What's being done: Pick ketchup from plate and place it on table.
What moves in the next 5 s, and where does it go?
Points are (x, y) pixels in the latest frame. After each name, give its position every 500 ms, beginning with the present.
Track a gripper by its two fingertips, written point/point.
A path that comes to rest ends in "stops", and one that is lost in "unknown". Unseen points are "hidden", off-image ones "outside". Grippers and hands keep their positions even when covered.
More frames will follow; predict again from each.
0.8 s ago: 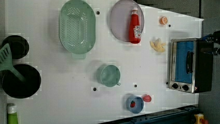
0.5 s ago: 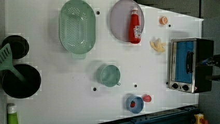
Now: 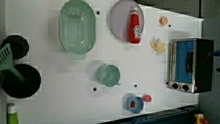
red ketchup bottle: (135, 27) (135, 27) (135, 27) (135, 27) (135, 27) (135, 26) (135, 25) (137, 25) (139, 24) (175, 21) (187, 39)
black robot gripper: (209, 54)/(217, 70) (184, 51)/(194, 62) (162, 46)/(174, 54) (149, 39)/(161, 44) (140, 35)/(152, 38) (133, 32)/(143, 35) (128, 32)/(139, 34) (130, 32)/(141, 34) (132, 33)/(142, 35) (165, 30)/(179, 32) (176, 49)/(189, 52)

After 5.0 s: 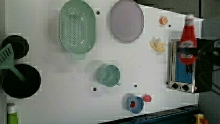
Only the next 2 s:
red ketchup bottle: (188, 41) (157, 62) (152, 62) (147, 62) (142, 62)
black robot gripper: (177, 50)/(190, 54) (150, 69)/(160, 71) (156, 63)/(167, 68) (163, 56)/(174, 64) (169, 51)/(179, 61)

